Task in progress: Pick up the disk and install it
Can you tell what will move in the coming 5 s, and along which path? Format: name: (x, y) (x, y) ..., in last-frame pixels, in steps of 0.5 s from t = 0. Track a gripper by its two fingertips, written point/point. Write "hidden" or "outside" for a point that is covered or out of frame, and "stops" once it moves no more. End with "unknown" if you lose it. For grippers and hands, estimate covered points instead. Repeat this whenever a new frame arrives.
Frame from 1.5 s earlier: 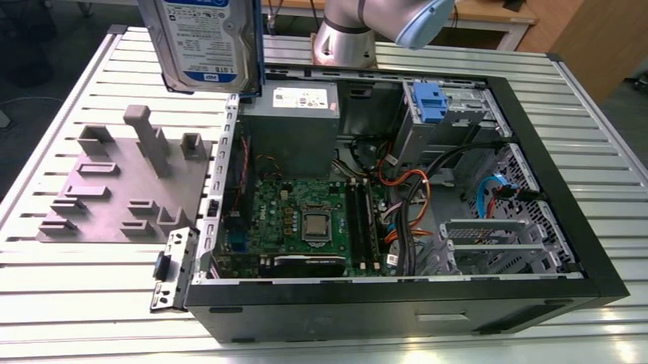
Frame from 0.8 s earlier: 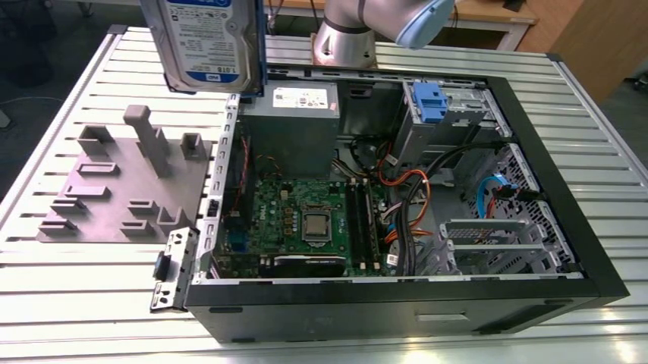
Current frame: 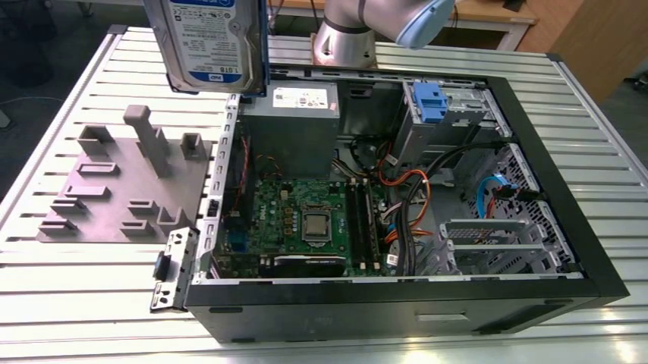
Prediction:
hard disk in blue caddy: (206, 27) (207, 27) (208, 27) (210, 27) (211, 27) (216, 28) (218, 28) stops

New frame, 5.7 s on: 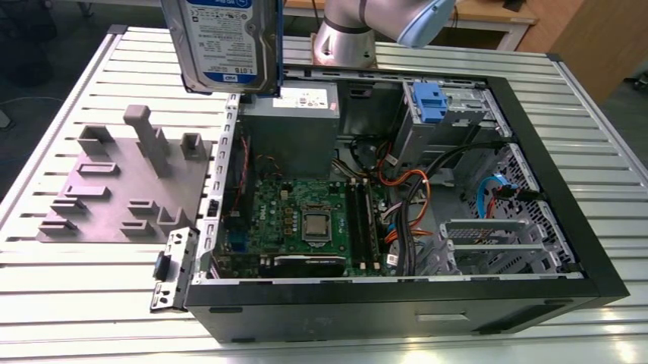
hard disk in blue caddy: (223, 28) (223, 28) (223, 28) (223, 29) (225, 29) (227, 30) (228, 30) (229, 31) (231, 32) (234, 33) (247, 34)
gripper: outside outside outside outside outside outside outside outside outside/(191, 0) outside/(199, 1) outside/(216, 2)

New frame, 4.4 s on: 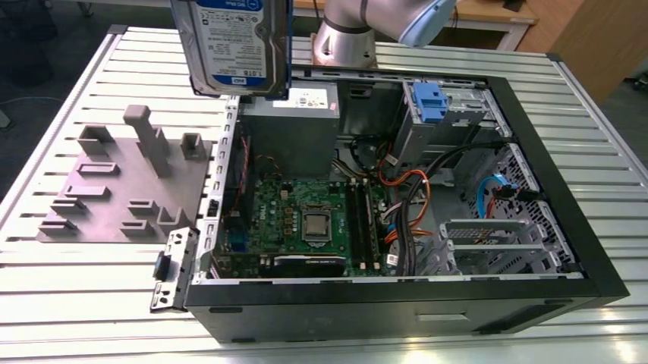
hard disk in blue caddy: (232, 32) (244, 34) (257, 35) (266, 37) (275, 40) (284, 42) (292, 42) (301, 43) (309, 43) (318, 43) (319, 50)
gripper: outside/(197, 1) outside/(212, 2) outside/(226, 3) outside/(226, 8) outside/(237, 10) outside/(251, 11) outside/(263, 12) outside/(278, 13) outside/(286, 13) outside/(286, 14) (289, 5)/(287, 21)

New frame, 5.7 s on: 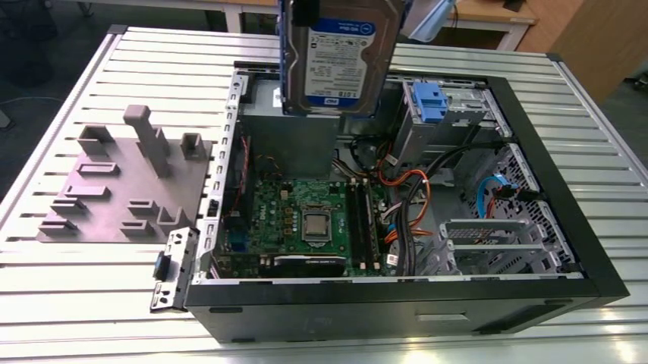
hard disk in blue caddy: (340, 53) (348, 57) (351, 62) (351, 62) (351, 63) (352, 64) (352, 65) (352, 66) (353, 68) stops
gripper: (310, 10)/(310, 25) (318, 14)/(318, 30) (320, 22)/(320, 39) (320, 22)/(320, 39) (320, 23)/(320, 40) stops

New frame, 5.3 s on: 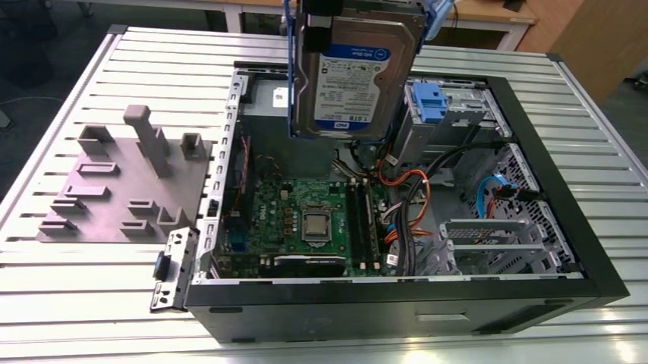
hard disk in blue caddy: (353, 73) (364, 77) (376, 81) (387, 85) (393, 95) (399, 105) (401, 109) stops
gripper: (321, 33)/(321, 51) (322, 41)/(322, 60) (336, 43)/(336, 62) (357, 45)/(359, 64) (364, 49)/(366, 68) (366, 64)/(369, 85) (367, 69)/(370, 90) stops

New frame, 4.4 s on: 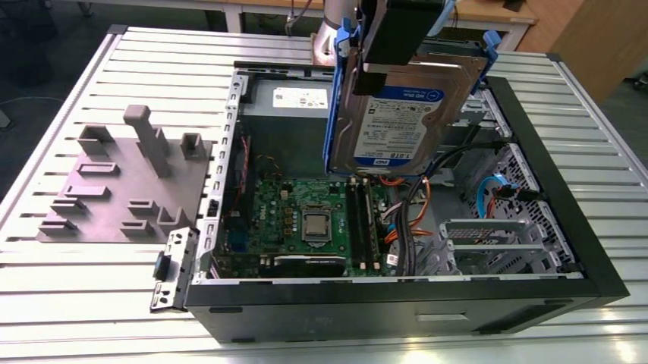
hard disk in blue caddy: (401, 110) (403, 110) (409, 111) (416, 111) (417, 112) (417, 113) (423, 114) (431, 116) (440, 117) (449, 121) (455, 137)
gripper: (367, 70)/(370, 91) (368, 70)/(371, 91) (378, 70)/(381, 92) (383, 71)/(387, 92) (383, 71)/(387, 93) (383, 73)/(387, 94) (383, 73)/(387, 94) (384, 73)/(388, 94) (406, 74)/(411, 96) (415, 84)/(421, 106) (421, 100)/(428, 124)

